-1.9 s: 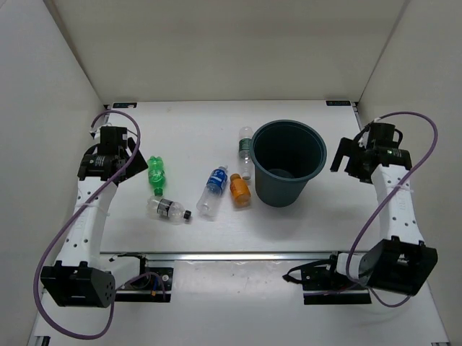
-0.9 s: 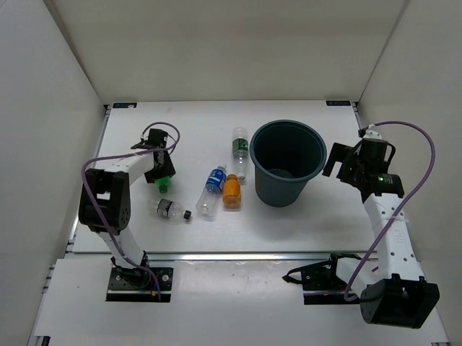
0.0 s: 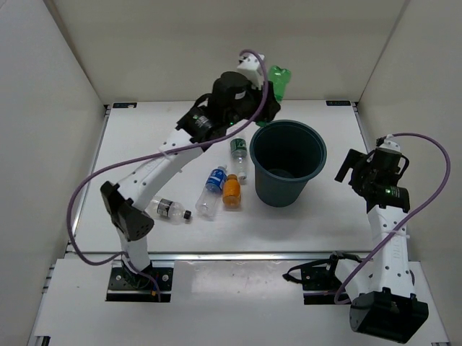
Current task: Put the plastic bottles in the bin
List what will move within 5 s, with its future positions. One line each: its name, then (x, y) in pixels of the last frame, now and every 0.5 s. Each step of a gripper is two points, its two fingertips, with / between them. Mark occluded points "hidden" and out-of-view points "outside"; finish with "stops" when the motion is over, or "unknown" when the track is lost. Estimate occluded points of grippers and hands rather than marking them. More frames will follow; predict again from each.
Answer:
green plastic bottle: (273, 94) (280, 148) (283, 174) (283, 174) hidden hidden hidden (283, 174) stops
clear bottle with blue label: (212, 192) (212, 192) (212, 192) (212, 192) (212, 192) hidden hidden (231, 115) (262, 139) (276, 158) (276, 160)
small orange bottle: (232, 192) (232, 192) (232, 192) (232, 192) (232, 192) (234, 191) (234, 192) (229, 192) (226, 192) (223, 192) (220, 192)
robot's left gripper: (264, 103)/(279, 107) (272, 134)/(295, 143) (164, 157)/(188, 151) (120, 190)/(143, 176) (119, 202)/(143, 188) (121, 206)/(146, 194) (120, 210)/(145, 198) (130, 209)/(154, 197) (144, 212)/(166, 198) (151, 209)/(173, 196) (157, 212)/(177, 201)
robot's right gripper: (342, 173)/(370, 185) (345, 175)/(373, 186) (295, 132)/(327, 128) (190, 169)/(213, 153) (194, 190)/(218, 182) (198, 194)/(222, 190) (200, 191)/(211, 188) (218, 140)/(232, 135) (268, 156)/(289, 152) (303, 131)/(333, 133) (352, 160)/(379, 175)

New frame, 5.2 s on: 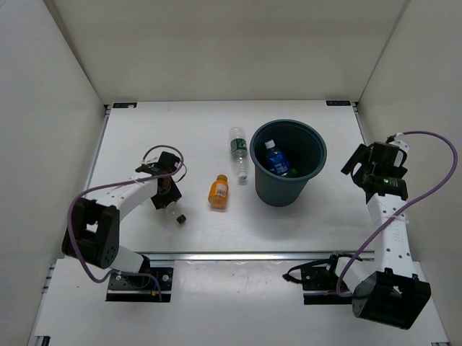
clear bottle with black label: (170, 205) (217, 132) (260, 125) (299, 157) (302, 159) (302, 159) (302, 159) (301, 158) (298, 158) (299, 161) (299, 162)
small orange bottle: (219, 192) (219, 192) (220, 192) (220, 192) (220, 192) (221, 184) (221, 170) (247, 133) (275, 145) (283, 152) hidden
robot's left gripper: (163, 206)/(174, 200) (196, 134)/(211, 129) (269, 107)/(285, 107) (265, 121)/(290, 126) (205, 163)/(228, 163) (206, 188)/(228, 190) (212, 190)/(228, 191) (250, 107)/(269, 108) (268, 140)/(292, 146) (229, 116)/(256, 120) (147, 180)/(171, 171)
robot's right gripper: (351, 169)/(377, 184) (346, 185)/(371, 202) (351, 194)/(375, 212) (354, 193)/(379, 212) (356, 169)/(383, 185) (345, 172)/(371, 187) (351, 194)/(375, 212) (343, 196)/(366, 213) (342, 190)/(366, 207) (341, 137)/(371, 147) (202, 127)/(227, 113)

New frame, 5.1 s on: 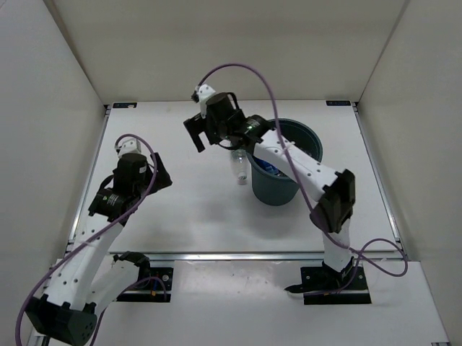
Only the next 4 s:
clear bottle with green label: (240, 152) (240, 152) (239, 152) (238, 152) (232, 146) (218, 110) (284, 122) (289, 150) (294, 154)
robot's left gripper: (143, 184)/(167, 175) (138, 200)/(161, 190) (133, 203)/(157, 192) (133, 203)/(157, 192) (132, 198)/(156, 187) (140, 191)/(164, 181) (146, 190)/(170, 180) (149, 187)/(172, 178) (144, 184)/(168, 175)
robot's right gripper: (195, 140)/(218, 125) (209, 159)/(227, 144) (225, 155)/(241, 142) (231, 152)/(249, 143) (225, 151)/(235, 146) (199, 102)/(212, 97) (274, 114)/(287, 112) (274, 123)/(300, 119) (334, 165)/(360, 177)

